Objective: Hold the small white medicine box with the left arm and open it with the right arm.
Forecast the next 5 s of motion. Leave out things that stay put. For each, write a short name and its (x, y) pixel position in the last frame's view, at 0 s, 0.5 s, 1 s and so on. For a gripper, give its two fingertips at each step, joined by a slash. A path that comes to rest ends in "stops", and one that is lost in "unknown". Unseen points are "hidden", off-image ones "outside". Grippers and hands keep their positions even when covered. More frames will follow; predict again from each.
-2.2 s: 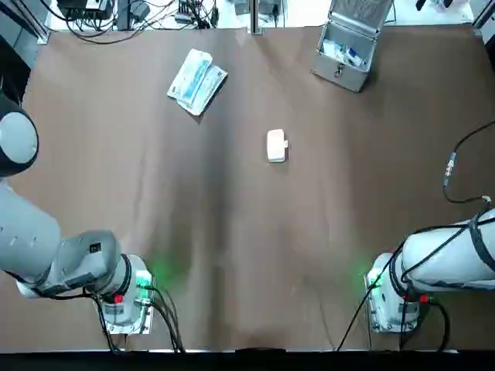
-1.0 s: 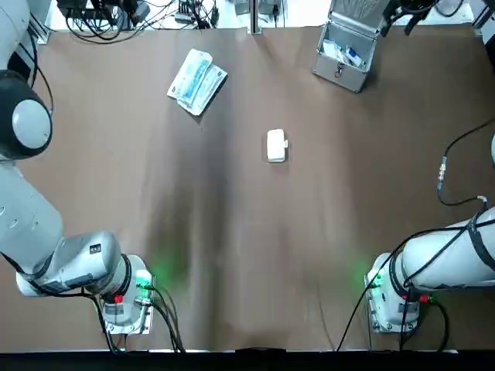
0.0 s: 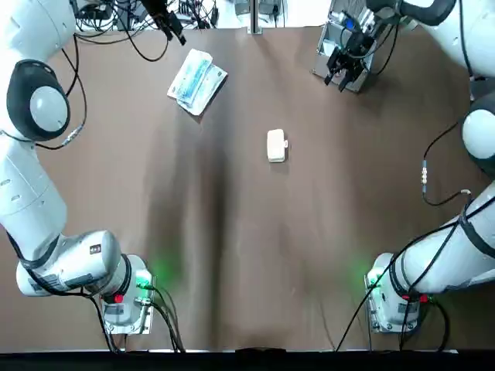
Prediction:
left gripper: (184, 44)/(170, 39) (196, 47)/(193, 46) (209, 53)/(207, 63) (223, 77)/(218, 91) (237, 98)/(230, 116) (253, 104)/(246, 124) (264, 114)/(257, 136) (267, 123)/(262, 145) (270, 126)/(265, 148) stops
right gripper: (326, 83)/(340, 90) (314, 105)/(319, 110) (305, 119)/(306, 121) (300, 127)/(301, 130) (295, 135)/(297, 137) (295, 136)/(297, 139) (295, 138)/(297, 140) (295, 139)/(296, 141) (294, 140)/(295, 143) (292, 142)/(293, 144) (288, 142)/(290, 144)

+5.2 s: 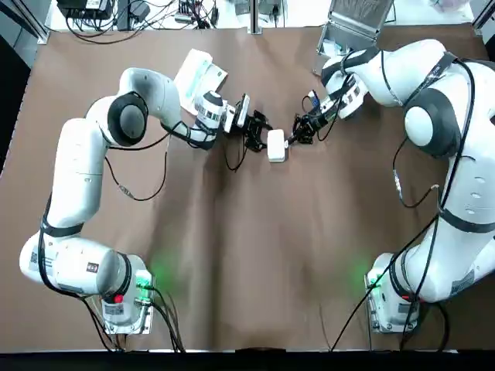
right gripper: (287, 142)/(288, 145) (286, 142)/(288, 145) (286, 145)/(288, 147) (284, 145)/(286, 147) (282, 141)/(284, 144) (280, 140)/(282, 143) (278, 140)/(280, 142) (277, 139)/(278, 141) (276, 139)/(278, 141) (275, 139)/(276, 142) (272, 140)/(274, 142)

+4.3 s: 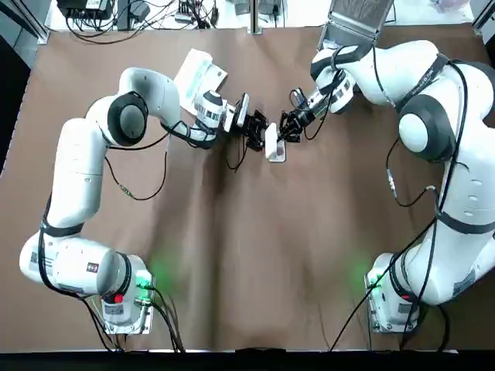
left gripper: (271, 129)/(267, 145) (270, 126)/(266, 145) (270, 124)/(265, 145) (267, 119)/(262, 141) (258, 110)/(253, 132) (249, 101)/(243, 121) (240, 91)/(234, 110) (230, 82)/(224, 98) (214, 68)/(210, 79) (193, 60)/(191, 65) (174, 55)/(166, 63)
right gripper: (276, 139)/(278, 141) (273, 140)/(275, 142) (271, 140)/(272, 142) (268, 138)/(270, 141) (264, 139)/(265, 141) (261, 143)/(263, 145) (259, 146)/(261, 148) (257, 149)/(258, 151) (256, 149)/(258, 152) (256, 150)/(258, 152) (257, 143)/(259, 145)

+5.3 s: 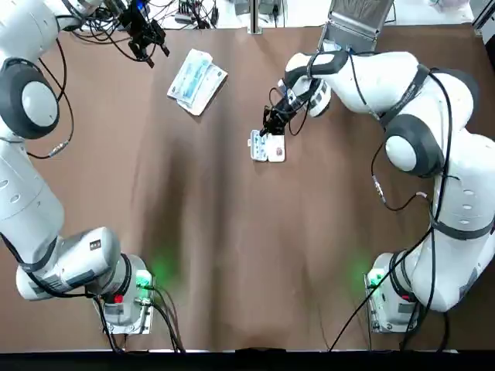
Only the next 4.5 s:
left gripper: (168, 55)/(152, 66) (154, 61)/(134, 68) (143, 53)/(120, 56) (132, 43)/(106, 43) (122, 34)/(94, 32) (114, 25)/(86, 25) (106, 16)/(78, 18) (100, 13)/(71, 15) (95, 14)/(67, 15) (92, 14)/(64, 15)
right gripper: (260, 134)/(261, 136) (285, 108)/(287, 111) (309, 82)/(318, 84) (333, 55)/(350, 55) (355, 33)/(379, 32) (375, 25)/(400, 22) (394, 16)/(422, 12) (407, 11)/(436, 8) (417, 9)/(447, 6) (422, 8)/(452, 5)

